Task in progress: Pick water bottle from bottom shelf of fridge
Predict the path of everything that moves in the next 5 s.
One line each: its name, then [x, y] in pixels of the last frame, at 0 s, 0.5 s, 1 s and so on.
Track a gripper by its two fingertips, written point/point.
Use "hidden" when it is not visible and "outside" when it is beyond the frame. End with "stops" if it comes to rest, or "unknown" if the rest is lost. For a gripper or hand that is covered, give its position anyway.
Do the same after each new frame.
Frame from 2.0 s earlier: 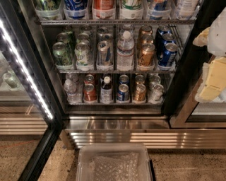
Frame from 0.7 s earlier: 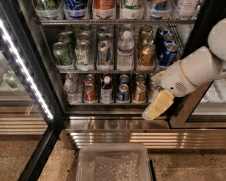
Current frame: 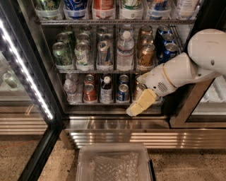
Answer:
yellow two-finger gripper: [128, 113]/[137, 80] [115, 113]/[126, 82] [96, 110]/[111, 82] [92, 108]/[104, 84] [87, 107]/[96, 86] [83, 106]/[91, 87] [80, 106]/[88, 88] [80, 104]/[87, 91] [83, 100]/[84, 97] [81, 103]/[82, 100] [75, 110]/[79, 97]

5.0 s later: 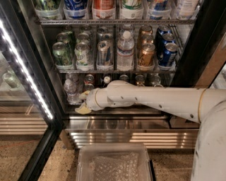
yellow two-finger gripper: [75, 110]/[79, 97] [75, 116]/[84, 87] [73, 117]/[83, 84] [69, 114]/[80, 84] [65, 112]/[77, 83] [65, 110]/[77, 82] [64, 109]/[75, 83] [63, 108]/[75, 82] stops

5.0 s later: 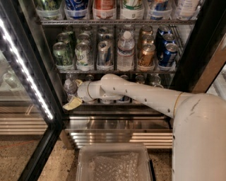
clear water bottle: [72, 92] [71, 92] [70, 93] [70, 94] [71, 95] [71, 95] [71, 95] [70, 94] [68, 93] [67, 93] [65, 92]
yellow two-finger gripper: [63, 107]/[75, 81] [64, 102]/[72, 83] [65, 99]/[70, 86] [65, 103]/[72, 84] [65, 107]/[74, 82] [64, 110]/[75, 81] [63, 107]/[73, 83] [62, 102]/[70, 86] [60, 100]/[67, 86] [60, 99]/[66, 86] [56, 97]/[63, 84]

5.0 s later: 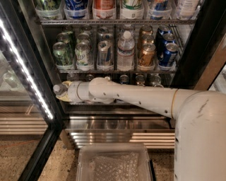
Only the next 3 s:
clear water bottle: [65, 92] [66, 93] [67, 96] [69, 98] [75, 98] [82, 98] [87, 97]
clear water bottle: [75, 81] [74, 82] [74, 83] [74, 86] [73, 90] stops
yellow two-finger gripper: [56, 97]/[63, 84] [59, 100]/[64, 84] [59, 102]/[65, 85] [59, 104]/[68, 86] [63, 105]/[74, 85] [72, 104]/[83, 85] [75, 103]/[87, 84]

